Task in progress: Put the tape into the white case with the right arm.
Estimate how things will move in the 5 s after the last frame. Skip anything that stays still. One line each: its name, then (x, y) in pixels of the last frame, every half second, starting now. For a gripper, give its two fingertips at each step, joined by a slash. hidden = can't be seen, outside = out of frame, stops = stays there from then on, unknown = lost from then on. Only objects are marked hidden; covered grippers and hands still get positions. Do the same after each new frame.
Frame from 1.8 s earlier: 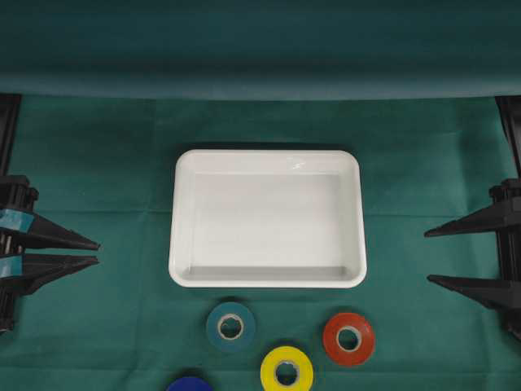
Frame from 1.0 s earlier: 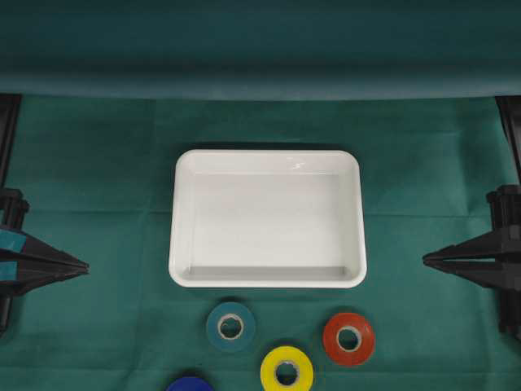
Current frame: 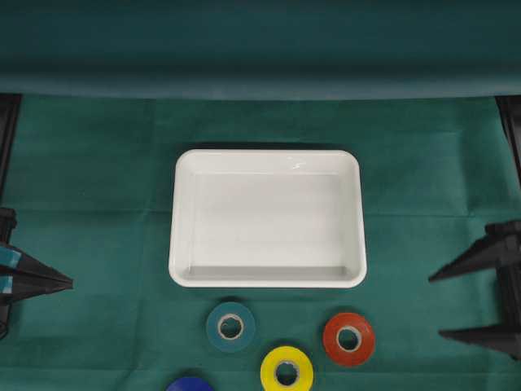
red tape roll: (348, 339) (348, 339) (348, 339) (348, 339) (348, 339) (348, 339) (348, 339) (348, 339) (348, 339) (343, 337) (338, 341)
right gripper: (429, 279)/(438, 333) (430, 297)/(444, 349) (421, 299)/(435, 347) (424, 297)/(437, 343) (415, 303)/(428, 347) (384, 318)/(399, 363) (360, 327)/(374, 371) (349, 332)/(362, 373) (339, 336)/(352, 375) (337, 340)/(345, 366) (336, 347)/(343, 371)

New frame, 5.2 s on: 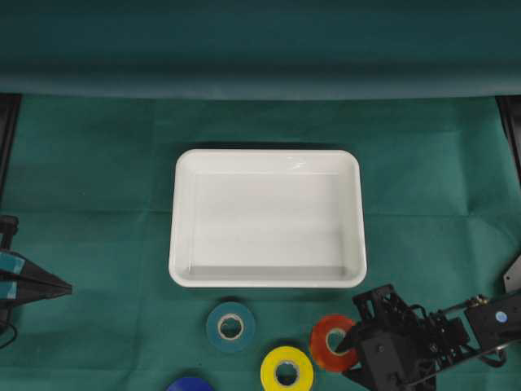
red tape roll: (336, 343) (303, 352) (273, 361) (273, 301) (271, 258) (270, 235) (268, 232) (265, 229) stops
white plastic case: (268, 218) (268, 218) (268, 218) (268, 216) (268, 206) stops
right gripper: (336, 350)/(343, 373) (302, 360)/(311, 383) (271, 368)/(279, 389) (274, 308)/(280, 332) (271, 265)/(274, 289) (276, 241)/(278, 265) (311, 238)/(313, 271) (347, 235)/(348, 276) (381, 236)/(382, 282) (410, 244)/(413, 291) (413, 296)/(427, 343)

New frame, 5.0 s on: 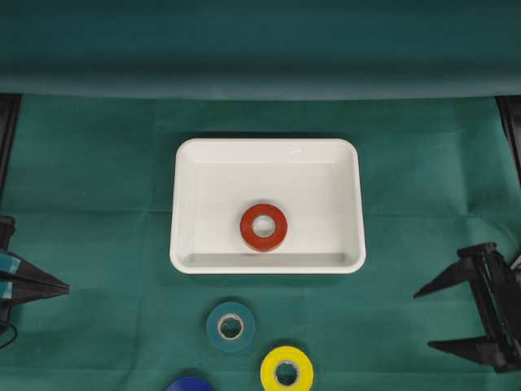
yellow tape roll: (287, 372) (287, 372) (287, 372) (287, 372) (287, 372) (287, 372) (287, 372) (287, 372) (287, 372) (287, 370) (293, 347)
right gripper: (414, 296)/(427, 344) (411, 306)/(427, 352) (387, 320)/(404, 367) (333, 339)/(351, 384) (311, 352)/(330, 387) (289, 364)/(310, 389) (287, 368)/(305, 389) (285, 373)/(300, 389) (282, 377)/(295, 389) (284, 378)/(295, 389) (292, 357)/(302, 374)

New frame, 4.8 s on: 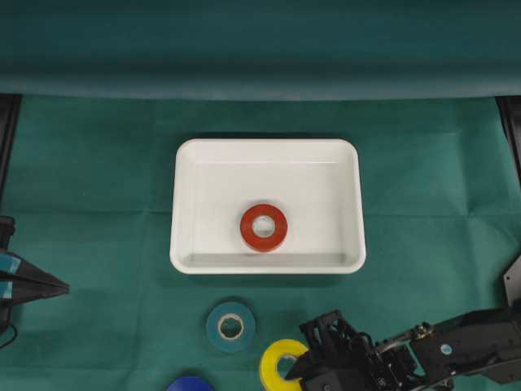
yellow tape roll: (287, 367) (302, 318) (309, 262) (316, 206) (320, 182) (319, 190) stops
right gripper: (286, 378)/(296, 389) (301, 325)/(309, 349) (306, 269)/(311, 291) (312, 212)/(312, 234) (315, 186)/(313, 207) (316, 173)/(311, 209) (334, 175)/(329, 215) (386, 188)/(381, 229) (409, 209)/(406, 251) (410, 232)/(412, 276) (411, 256)/(417, 300)

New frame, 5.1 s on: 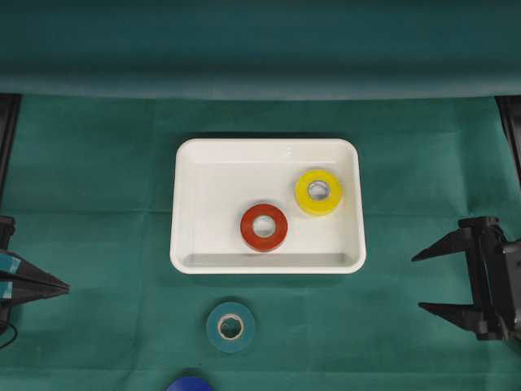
right gripper: (411, 260)/(418, 305) (362, 274)/(371, 319) (313, 289)/(323, 334) (263, 303)/(276, 349) (206, 337)/(223, 379) (175, 354)/(194, 389) (168, 365)/(187, 389) (171, 376)/(189, 389) (174, 378)/(191, 389) (179, 384)/(193, 389) (184, 389)/(194, 389)

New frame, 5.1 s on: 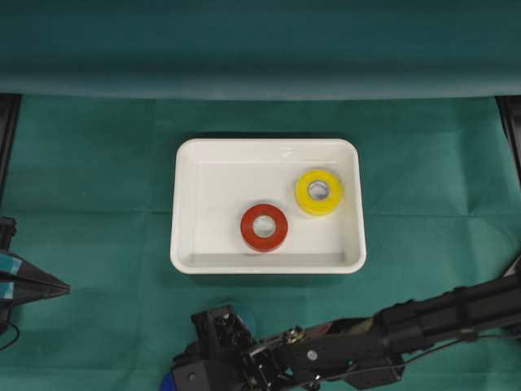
blue tape roll: (186, 389) (184, 385) (212, 380) (220, 368) (211, 288) (212, 218) (216, 186) (218, 185) stops
right gripper: (185, 389)/(195, 389) (184, 389)/(193, 389) (211, 385)/(220, 389) (218, 373)/(226, 389) (210, 293)/(214, 316) (212, 222)/(213, 243) (217, 187)/(215, 210) (218, 184)/(216, 209) (236, 171)/(233, 205) (266, 163)/(261, 205) (325, 181)/(320, 223)

